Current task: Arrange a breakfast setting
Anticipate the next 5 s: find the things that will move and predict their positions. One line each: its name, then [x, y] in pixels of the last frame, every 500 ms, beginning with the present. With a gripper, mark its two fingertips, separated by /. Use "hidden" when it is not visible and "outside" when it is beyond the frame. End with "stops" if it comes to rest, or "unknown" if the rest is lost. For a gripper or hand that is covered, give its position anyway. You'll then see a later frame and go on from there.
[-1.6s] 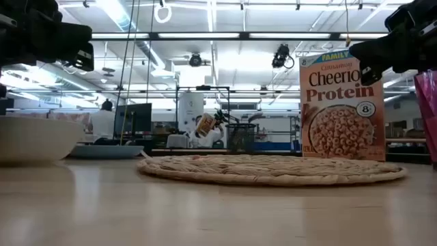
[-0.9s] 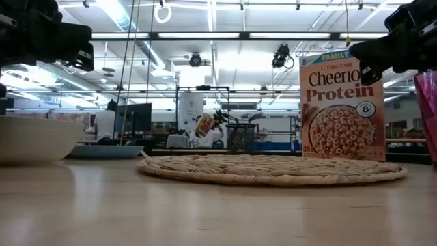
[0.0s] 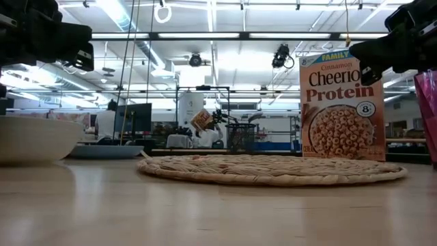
robot's left gripper: [93, 35]/[90, 33] [93, 34]/[90, 31] [106, 36]/[104, 32] [109, 39]/[108, 35] [115, 44]/[115, 43] [124, 63]/[124, 62] [127, 49]/[127, 49] [112, 33]/[112, 33] [121, 22]/[121, 22] [130, 34]/[134, 29] [91, 59]/[108, 53]
robot's right gripper: [348, 51]/[347, 52] [348, 51]/[347, 52] [348, 51]/[347, 52] [348, 51]/[347, 52] [337, 37]/[337, 39] [340, 43]/[340, 45] [345, 38]/[345, 39] [323, 28]/[323, 31] [295, 27]/[295, 30] [277, 30]/[278, 38] [281, 36]/[282, 50]

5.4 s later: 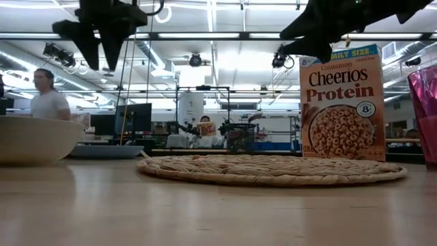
white bowl: [22, 140] [22, 140] [22, 140] [22, 140] [23, 139] [119, 72] [204, 82] [246, 124] [254, 126] [262, 134] [262, 134]
robot's left gripper: [96, 72]/[112, 70] [77, 97]/[97, 97] [71, 102]/[94, 102] [59, 129]/[82, 131] [67, 146]/[69, 146] [134, 61]/[134, 61] [207, 81]/[207, 81] [245, 130]/[244, 131] [254, 131]/[253, 132] [246, 115]/[244, 116] [165, 46]/[163, 37]
robot's right gripper: [279, 38]/[281, 52] [279, 43]/[281, 57] [276, 51]/[279, 66] [278, 58]/[280, 73] [276, 34]/[275, 49] [290, 17]/[282, 29] [328, 12]/[318, 29] [361, 34]/[346, 50] [358, 41]/[344, 56] [362, 35]/[344, 54] [333, 16]/[322, 37]

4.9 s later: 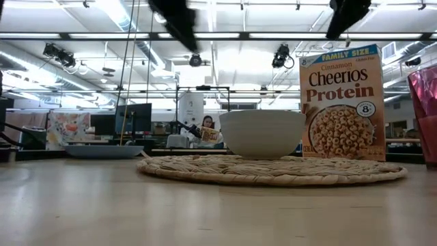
blue plate: [104, 151] [104, 151] [104, 151] [104, 151] [107, 143] [130, 108] [123, 69] [108, 46] [126, 58] [161, 85] [196, 113]
robot's left gripper: [193, 52]/[191, 42] [119, 78]/[124, 76] [121, 131]/[128, 133] [118, 152]/[124, 155] [120, 148]/[121, 149] [137, 102]/[137, 102] [96, 52]/[94, 51] outside outside [50, 40]/[45, 39] [133, 104]/[128, 104]
robot's right gripper: [343, 21]/[330, 41] outside/[305, 25] outside/[313, 10] outside/[315, 12] outside/[315, 6] [340, 1]/[334, 27] [333, 23]/[331, 40] [327, 25]/[326, 42] outside/[330, 16] outside/[335, 27] [354, 18]/[328, 41]

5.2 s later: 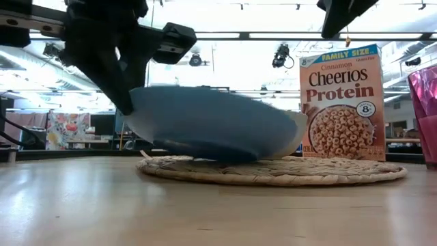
blue plate: [210, 124] [199, 146] stops
robot's left gripper: [136, 110]/[127, 111] [119, 88]/[93, 86] outside outside outside outside outside [160, 18]/[166, 16] [136, 12]/[142, 11] [121, 5]/[127, 4] [125, 5]/[130, 3]
robot's right gripper: [354, 19]/[326, 41] [355, 17]/[324, 40] outside/[275, 10] outside outside outside [289, 37]/[292, 52] [252, 75]/[269, 86] [246, 108]/[262, 117] [239, 112]/[251, 121] [244, 114]/[248, 117]

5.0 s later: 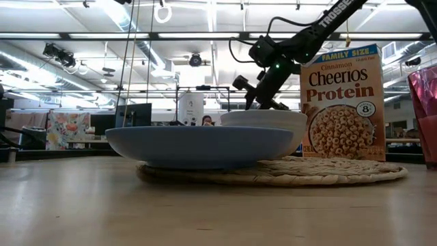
metal spoon: hidden hidden hidden [362, 42] [382, 122] [365, 152] [355, 154] [351, 155] [346, 156] stops
robot's right gripper: [244, 114]/[248, 117] [241, 93]/[242, 93] [247, 29]/[247, 29] [319, 42]/[320, 43] [333, 112]/[334, 112] [325, 142]/[325, 142] [316, 148]/[324, 148] [322, 136]/[334, 138] [323, 153]/[333, 155] [330, 163]/[339, 164] [336, 160]/[338, 160]

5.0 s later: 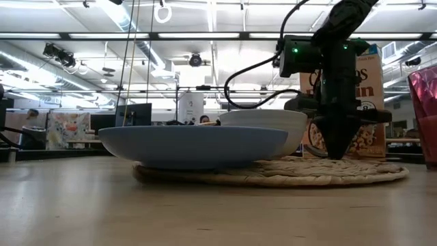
pink plastic cup: [433, 116] [433, 116] [433, 116] [433, 116] [431, 115] [426, 113] [376, 103] [293, 103] [275, 123] [272, 126] [272, 126]
robot's left gripper: [122, 6]/[124, 1] [122, 6]/[124, 1] [122, 6]/[124, 1] outside stops
robot's right gripper: [336, 160]/[338, 160] [333, 159]/[338, 159] [327, 130]/[338, 131] [360, 41]/[372, 46] [427, 62]/outside [436, 87]/outside [378, 71]/[378, 71] [289, 88]/[289, 88] [281, 111]/[281, 111] [277, 114]/[275, 114] [277, 103]/[273, 103]

